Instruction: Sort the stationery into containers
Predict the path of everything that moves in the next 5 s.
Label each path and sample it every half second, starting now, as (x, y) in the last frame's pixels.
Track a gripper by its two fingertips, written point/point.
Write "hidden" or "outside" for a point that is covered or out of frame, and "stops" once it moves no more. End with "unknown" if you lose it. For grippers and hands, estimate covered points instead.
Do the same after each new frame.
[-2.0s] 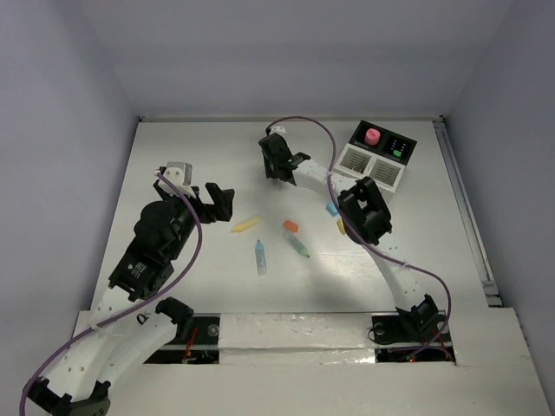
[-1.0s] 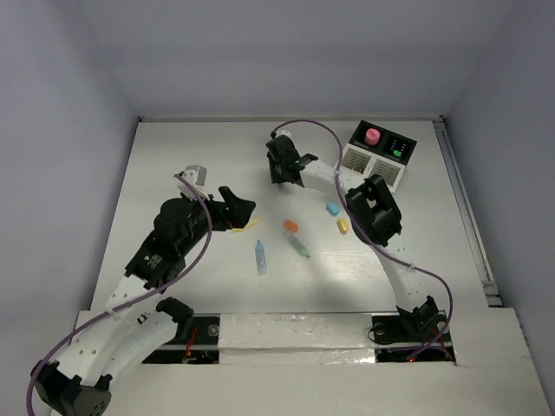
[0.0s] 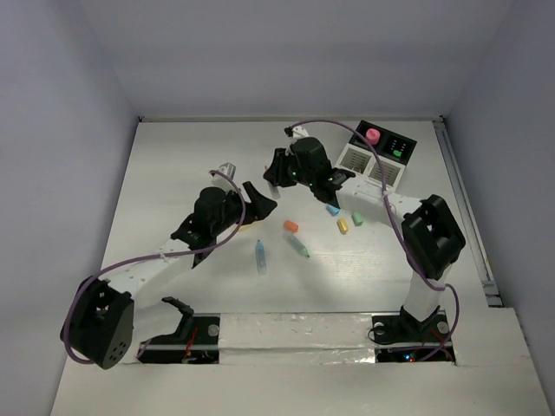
orange highlighter: (271, 182) (266, 188) (269, 187) (273, 186) (275, 182) (273, 179) (272, 180) (269, 182) (263, 187) (247, 190) (239, 187)
robot's left gripper: (260, 205)/(275, 202) (267, 195)/(277, 193) (270, 194)/(280, 193) (272, 194)/(283, 193) (274, 191)/(288, 191) (263, 192)/(279, 191) (264, 193)/(277, 193) (272, 191)/(277, 191) (266, 196)/(269, 197) (253, 202)/(256, 203) (244, 200)/(247, 201)
robot's right gripper: (264, 176)/(270, 175) (259, 181)/(265, 181) (263, 180)/(269, 179) (266, 179)/(272, 179) (271, 175)/(277, 175) (268, 171)/(274, 171) (266, 173)/(272, 172) (265, 175)/(270, 175) (263, 185)/(279, 182) (298, 215)/(303, 213) (290, 227)/(302, 218)

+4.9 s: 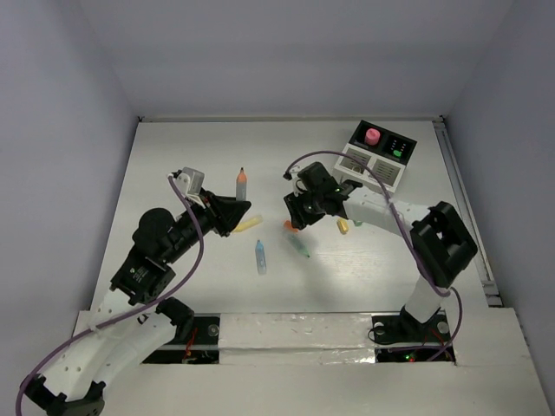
orange cap: (290, 226) (291, 226) (294, 223) (295, 216) (261, 186) (233, 160) (230, 162) (231, 167) (234, 172) (237, 172) (240, 176)
robot's left gripper: (247, 200)/(249, 201) (237, 198)/(240, 199) (237, 198)/(240, 199) (238, 198)/(241, 199) (242, 199)/(245, 200) (238, 198)/(241, 199) (235, 197)/(238, 198) (231, 196)/(234, 197) (235, 201)/(238, 202) stops
robot's right gripper: (292, 226)/(302, 220) (286, 225)/(299, 215) (289, 225)/(298, 217) (294, 216)/(300, 212) (271, 132)/(278, 130) (226, 158)/(232, 157) (226, 158)/(231, 157) (220, 165)/(226, 164) (226, 172)/(232, 171) (230, 171)/(237, 170) (230, 178)/(236, 177)

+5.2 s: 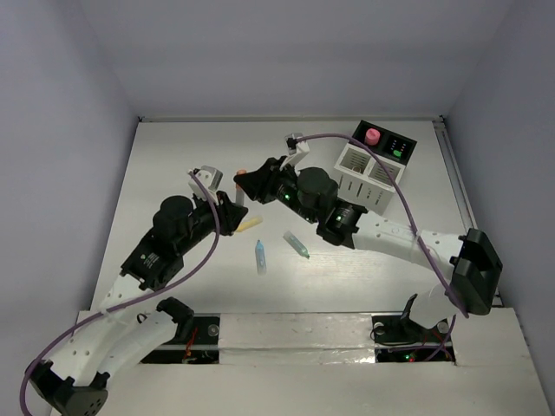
orange highlighter: (239, 195) (245, 195) (242, 194) (245, 195) (247, 194) (271, 192) (351, 162) hidden hidden hidden (371, 186)
orange cap: (241, 178) (249, 179) (245, 177) (248, 178) (249, 178) (272, 175) hidden hidden hidden hidden (375, 179)
robot's left gripper: (241, 204)/(244, 205) (246, 206)/(249, 207) (239, 205)/(243, 206) (247, 206)/(250, 207) (245, 195)/(250, 197) (228, 172)/(242, 177) (220, 200)/(249, 210) stops
robot's right gripper: (234, 181)/(239, 180) (241, 183)/(246, 183) (236, 184)/(241, 184) (242, 183)/(248, 183) (240, 185)/(245, 185) (264, 170)/(270, 171) (371, 132)/(378, 135) (403, 135)/(411, 138) (397, 148)/(404, 150) (378, 140)/(401, 146) (302, 225)/(309, 223)

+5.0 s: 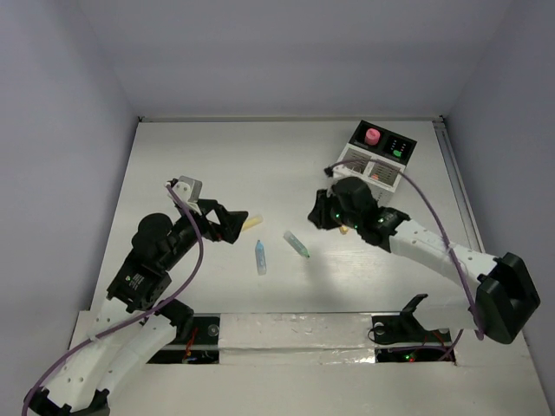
green highlighter: (297, 244) (297, 244) (297, 244) (296, 242) (296, 242) (297, 241) (297, 239) (275, 201) (251, 197) (243, 198) (245, 200)
robot's left gripper: (218, 200)/(247, 211) (215, 200)/(245, 210) (215, 200)/(245, 210) (215, 200)/(245, 210) (215, 200)/(245, 210) (215, 200)/(245, 210) (221, 202)/(250, 212) (238, 205)/(258, 213) (242, 206)/(254, 211) (245, 209)/(248, 209) (246, 210)/(249, 211)
robot's right gripper: (306, 217)/(311, 216) (280, 261)/(299, 258) (283, 246)/(304, 246) (284, 235)/(302, 234) (290, 245)/(311, 236) (288, 245)/(302, 234) (291, 239)/(297, 236) (272, 195)/(278, 193) (247, 193)/(253, 192) (239, 197)/(245, 196) (281, 202)/(295, 197)

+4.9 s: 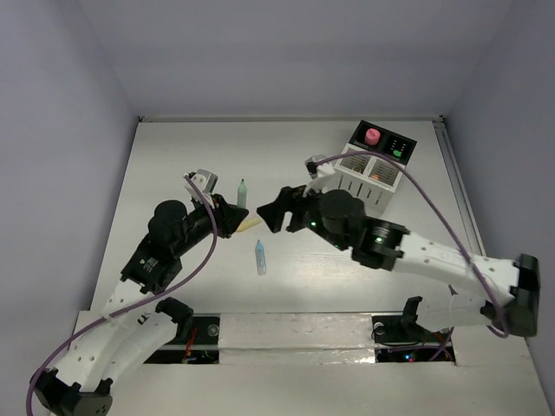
green highlighter: (241, 198) (256, 210) (256, 215) (255, 215) (255, 215) (254, 215) (252, 214) (252, 214) (253, 214) (256, 211) (255, 207)
green cap: hidden (357, 218) (357, 218) (357, 218) (357, 218) (356, 219) (355, 219) (355, 219) (349, 218) (307, 196) (263, 181)
robot's left gripper: (244, 208)/(247, 210) (260, 222)/(262, 224) (259, 225)/(260, 228) (258, 225)/(260, 227) (258, 225)/(260, 227) (257, 224)/(259, 227) (256, 224)/(258, 227) (256, 223)/(258, 226) (256, 223)/(258, 225) (259, 222)/(261, 224) (256, 218)/(258, 219)
robot's right gripper: (259, 205)/(280, 199) (364, 215)/(372, 217) (359, 221)/(375, 222) (353, 218)/(368, 217) (351, 214)/(360, 214) (348, 215)/(358, 214) (350, 215)/(355, 215) (348, 216)/(357, 216) (355, 217)/(362, 217) (302, 189)/(308, 189) (265, 167)/(272, 167)

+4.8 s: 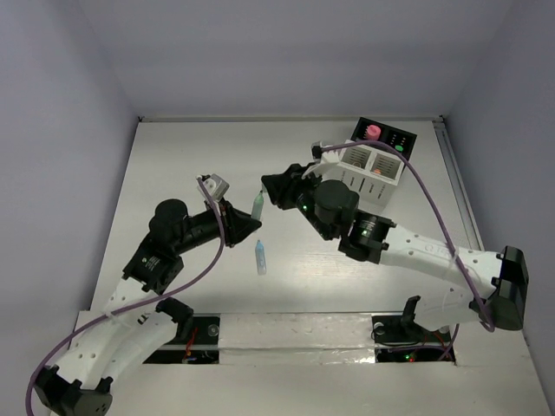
green highlighter: (257, 208) (253, 205) (252, 205) (249, 205) (246, 205) (244, 211) (241, 227) (245, 218) (253, 203) (258, 206) (264, 210)
green cap: (265, 185) (262, 176) (258, 178) (252, 182) (248, 185) (246, 195) (244, 213) (248, 204) (256, 188) (261, 191) (266, 195)
robot's left gripper: (258, 219)/(261, 221) (255, 216)/(257, 218) (255, 216)/(257, 217) (252, 214)/(255, 215) (247, 213)/(250, 215) (245, 216)/(247, 217) (240, 238)/(243, 239) (243, 221)/(245, 223) (252, 214)/(255, 216) (264, 221)/(265, 224) (264, 220)/(269, 227)
robot's right gripper: (266, 173)/(273, 173) (263, 166)/(270, 165) (255, 169)/(263, 169) (252, 173)/(259, 172) (248, 178)/(255, 178) (243, 187)/(249, 187) (241, 213)/(247, 214) (245, 239)/(245, 239) (263, 199)/(281, 194) (253, 215)/(271, 198) (254, 204)/(259, 200)

